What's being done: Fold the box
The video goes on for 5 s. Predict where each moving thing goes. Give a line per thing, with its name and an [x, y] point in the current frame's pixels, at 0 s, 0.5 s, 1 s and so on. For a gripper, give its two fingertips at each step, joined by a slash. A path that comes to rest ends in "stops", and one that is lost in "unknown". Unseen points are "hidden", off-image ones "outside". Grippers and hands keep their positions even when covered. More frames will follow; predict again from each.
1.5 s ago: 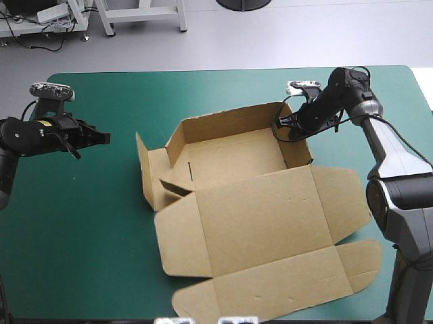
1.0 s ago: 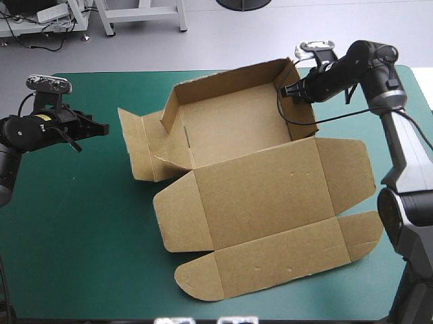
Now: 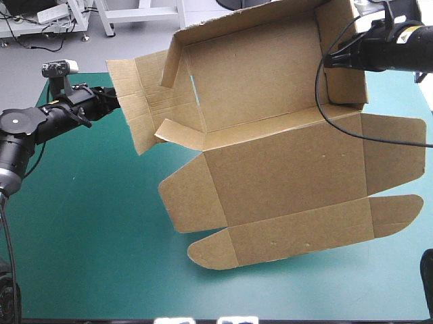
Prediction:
brown cardboard box: [270, 134] [271, 135] [272, 136] [271, 138] [264, 143] [255, 149] [235, 160] [227, 172] [226, 184] [215, 208] [213, 217]
left gripper: [129, 99]/[122, 92] [140, 98]/[135, 90] [151, 97]/[147, 88] [159, 97]/[156, 87] [159, 97]/[157, 89] [159, 98]/[157, 91] [153, 106]/[150, 104] [143, 115]/[139, 121] [151, 128]/[147, 123] [157, 139]/[146, 139] [166, 143]/[150, 147]
right gripper: [323, 61]/[339, 61] [321, 61]/[337, 61] [318, 61]/[334, 61] [315, 62]/[331, 62] [308, 66]/[323, 66] [300, 70]/[315, 71] [271, 82]/[286, 84] [249, 90]/[265, 92] [249, 98]/[266, 99] [236, 115]/[254, 118] [230, 131]/[251, 133]

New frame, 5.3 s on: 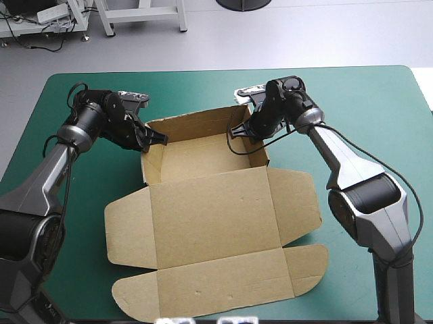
brown cardboard box: [212, 216] [216, 211] [216, 198] [216, 198] [216, 198] [216, 198] [231, 193] [270, 180] [299, 193] [328, 207] [349, 216]
left gripper: [167, 140]/[150, 146] [166, 132]/[150, 142] [164, 110]/[149, 116] [122, 92]/[113, 81] [97, 130]/[84, 109] [72, 167]/[56, 137] [60, 191]/[41, 156] [66, 193]/[48, 161] [70, 196]/[53, 162] [74, 198]/[58, 164] [76, 200]/[62, 165]
right gripper: [229, 133]/[251, 136] [230, 135]/[251, 134] [237, 120]/[256, 117] [236, 117]/[256, 115] [235, 120]/[255, 119] [235, 123]/[255, 122] [242, 116]/[263, 115] [263, 93]/[284, 91] [309, 114]/[330, 114] [355, 135]/[376, 137] [389, 151]/[414, 153]

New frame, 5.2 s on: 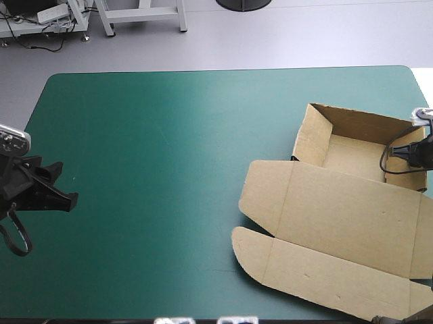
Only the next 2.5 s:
left gripper: [76, 200]/[62, 165] [76, 205]/[60, 167] [77, 287]/[67, 225] [94, 307]/[81, 252] [103, 305]/[90, 256] [104, 304]/[91, 255]
right gripper: [389, 152]/[419, 152] [410, 104]/[432, 95] [387, 200]/[426, 165] [356, 259]/[394, 217] [344, 273]/[373, 233] [340, 275]/[367, 240]

